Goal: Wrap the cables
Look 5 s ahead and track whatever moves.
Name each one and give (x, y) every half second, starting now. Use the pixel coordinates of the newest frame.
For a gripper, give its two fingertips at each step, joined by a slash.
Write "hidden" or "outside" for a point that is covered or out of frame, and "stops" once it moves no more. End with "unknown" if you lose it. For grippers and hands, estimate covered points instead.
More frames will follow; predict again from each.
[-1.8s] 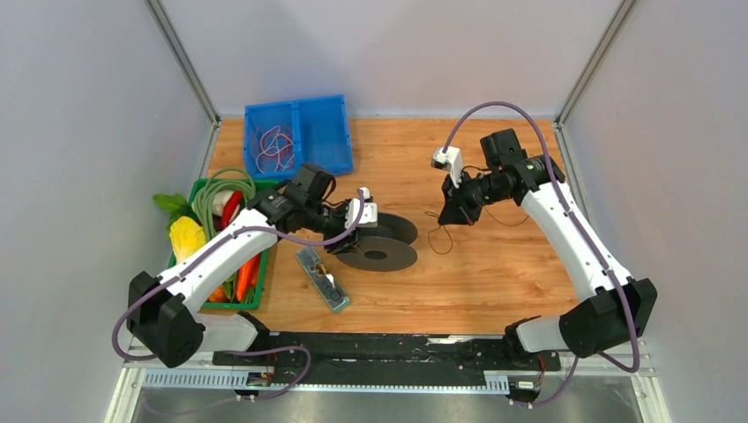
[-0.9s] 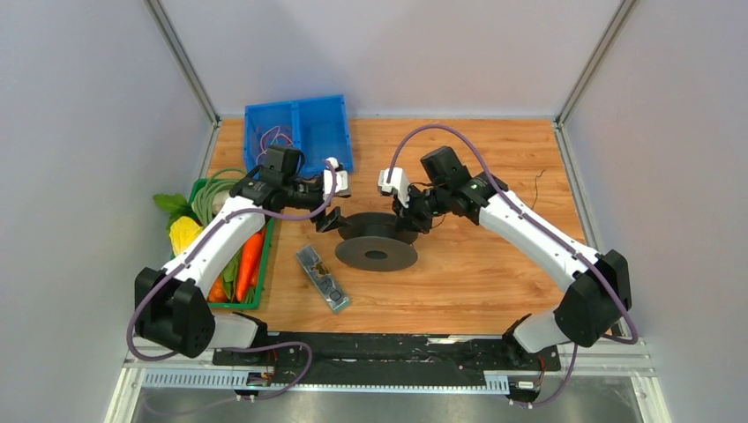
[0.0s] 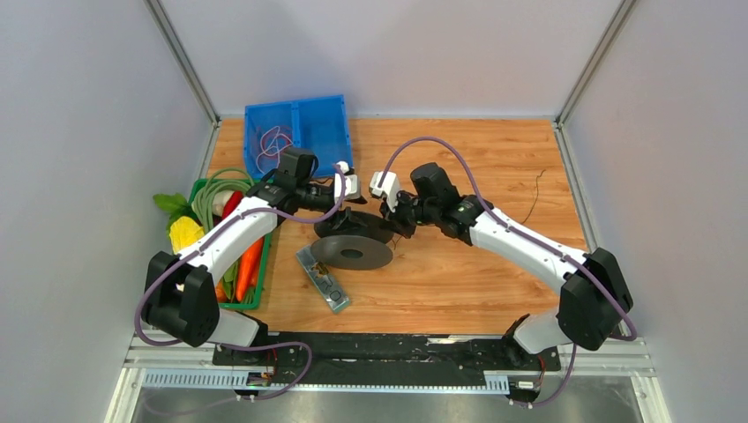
robot's left gripper: (367, 205)/(367, 226) (365, 216)/(364, 233) (369, 212)/(369, 232) (371, 215)/(372, 228) (372, 215)/(372, 227) (371, 214)/(371, 226) (367, 209)/(362, 233) (367, 207)/(366, 222) (367, 206)/(366, 217) (364, 214)/(364, 214) (362, 211)/(362, 211)

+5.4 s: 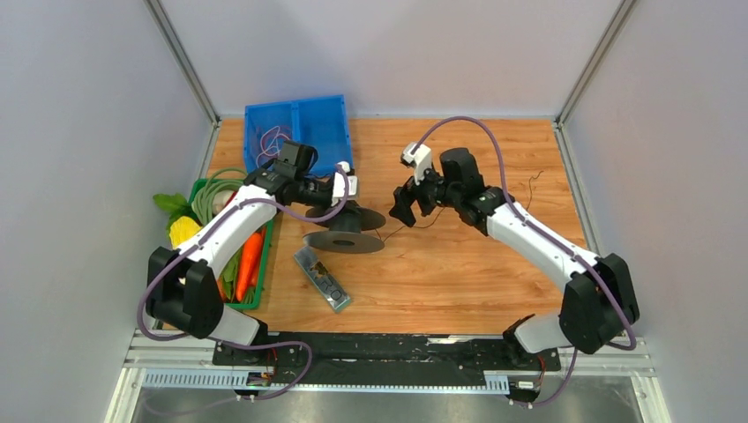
dark grey spool: (345, 229) (345, 216) (345, 214) (344, 210) (344, 205) (348, 197) (354, 177) (356, 159) (358, 141) (338, 121) (307, 103)
thin dark cable: (462, 214) (452, 220) (444, 222) (442, 220) (442, 218) (440, 217) (434, 212) (429, 206) (424, 201) (405, 197) (380, 197)
robot's left gripper: (360, 213)/(360, 213) (358, 201)/(358, 201) (358, 198)/(358, 198) (356, 189)/(356, 189) (354, 184)/(354, 184) (354, 180)/(354, 180) (358, 139)/(358, 139) (352, 100)/(352, 100) (347, 97)/(347, 97) (326, 79)/(326, 79) (279, 71)/(279, 71)
robot's right gripper: (389, 213)/(408, 191) (406, 237)/(419, 209) (380, 243)/(386, 214) (372, 235)/(374, 222) (381, 231)/(381, 231) (389, 224)/(389, 224) (400, 213)/(413, 187) (401, 214)/(415, 186) (398, 213)/(407, 188) (408, 209)/(408, 209) (413, 235)/(413, 235)

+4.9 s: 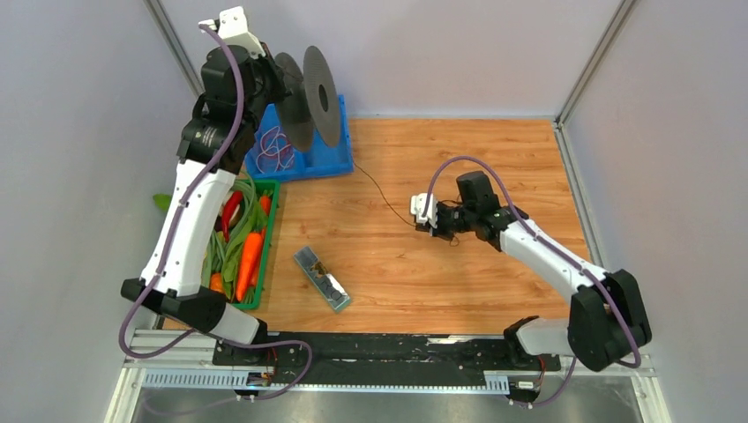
dark grey spool: (307, 99) (309, 132) (338, 183) (350, 166) (353, 127) (348, 78) (341, 33) (340, 25) stops
thin dark cable: (382, 194) (376, 206) (413, 175) (421, 141) (422, 161) (386, 144) (373, 120) (370, 119) (366, 117) stops
robot's left gripper: (282, 68)/(282, 68) (290, 101)/(290, 101) (336, 160)/(336, 160) (335, 124)/(335, 124) (326, 98)/(326, 98) (306, 34)/(306, 34) outside outside outside outside outside
robot's right gripper: (415, 229)/(415, 229) (396, 220)/(396, 220) (399, 135)/(399, 135) (433, 128)/(433, 128) (411, 164)/(411, 164) (402, 164)/(412, 146) (398, 169)/(414, 145) (396, 194)/(405, 166) (393, 201)/(400, 171) (397, 185)/(398, 184) (400, 197)/(402, 189)

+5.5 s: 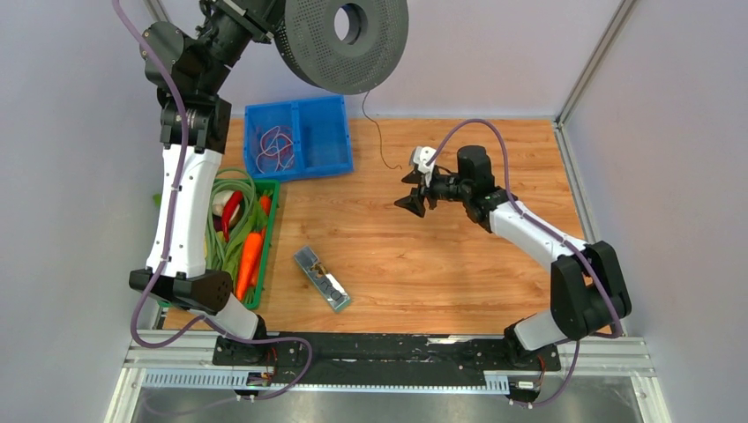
dark grey spool: (341, 27) (346, 31) (350, 34) (349, 37) (345, 61) (349, 125) (367, 169) (377, 190) (375, 200) (374, 185) (372, 149)
thin dark cable: (367, 110) (367, 120) (370, 126) (375, 127) (365, 145) (349, 191) (365, 182) (374, 147) (403, 142) (427, 136) (427, 127)
robot's left gripper: outside outside outside outside (294, 11)/(294, 11) (329, 93)/(329, 93) (360, 136)/(360, 136) (375, 152)/(375, 152) (379, 166)/(379, 166) (369, 145)/(369, 145) (358, 108)/(358, 108)
robot's right gripper: (394, 202)/(401, 181) (404, 190)/(413, 170) (396, 206)/(401, 186) (397, 195)/(397, 194) (399, 217)/(399, 217) (395, 218)/(395, 218) (396, 159)/(396, 159) (403, 126)/(403, 126) (445, 99)/(445, 99) (493, 96)/(493, 96) (491, 122)/(491, 122)

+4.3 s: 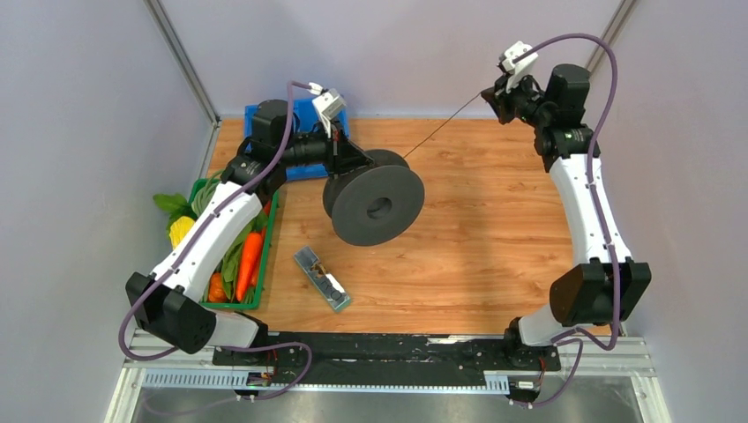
dark grey spool: (374, 197) (375, 166) (368, 124) (334, 106) (334, 130) (353, 160) (366, 185) (371, 190) (380, 191) (399, 159) (410, 137)
thin dark cable: (425, 140) (429, 131) (423, 122) (380, 138) (355, 162) (359, 167) (371, 176) (376, 183) (387, 188) (408, 159) (415, 140)
robot's left gripper: (374, 160)/(374, 160) (364, 128)/(364, 128) (343, 91)/(343, 91) (297, 84)/(297, 84) (304, 104)/(304, 104) (338, 135)/(338, 135) (365, 152)/(365, 152) (375, 166)/(375, 166) (382, 171)/(382, 171) (410, 148)/(410, 148) (423, 132)/(423, 132)
robot's right gripper: (484, 93)/(484, 93) (494, 109)/(494, 109) (480, 142)/(480, 142) (417, 185)/(417, 185) (362, 210)/(362, 210) (367, 168)/(367, 168) (381, 152)/(381, 152) (399, 173)/(399, 173) (414, 184)/(414, 184) (433, 158)/(433, 158) (439, 138)/(439, 138)

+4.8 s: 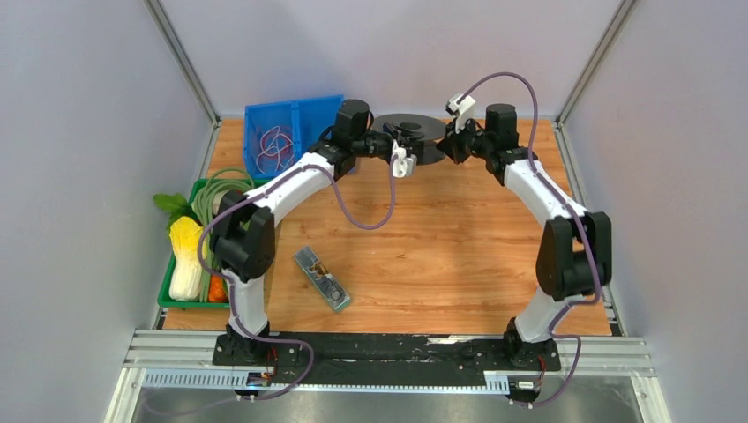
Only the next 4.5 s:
robot's left gripper: (422, 138)/(422, 138) (422, 132)/(422, 132) (418, 135)/(418, 135) (414, 141)/(412, 149) (412, 145)/(409, 156) (411, 145)/(407, 157) (409, 151)/(405, 163) (408, 149)/(404, 160) (400, 144)/(397, 158) (382, 139)/(379, 161)
robot's right gripper: (439, 145)/(439, 145) (436, 136)/(436, 136) (428, 137)/(428, 137) (426, 136)/(426, 136) (425, 136)/(425, 136) (420, 137)/(420, 137) (415, 146)/(415, 146) (414, 147)/(416, 148) (415, 149)/(420, 155) (434, 146)/(444, 153)

